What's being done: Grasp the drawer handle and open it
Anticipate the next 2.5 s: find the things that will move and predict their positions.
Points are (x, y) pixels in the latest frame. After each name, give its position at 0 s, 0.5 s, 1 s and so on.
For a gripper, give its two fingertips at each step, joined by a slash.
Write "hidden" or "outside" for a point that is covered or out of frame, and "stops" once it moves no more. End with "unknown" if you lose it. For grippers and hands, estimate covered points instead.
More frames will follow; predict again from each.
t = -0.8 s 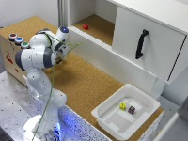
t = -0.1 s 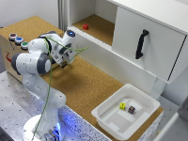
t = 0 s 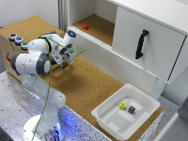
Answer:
wooden drawer with black handle: (47, 53) (51, 57) (53, 58) stops
gripper: (64, 59)/(62, 57) (69, 62)/(68, 61) (72, 64)/(70, 62) (75, 66)/(69, 59) (77, 57)/(69, 51) (73, 46)/(65, 41)

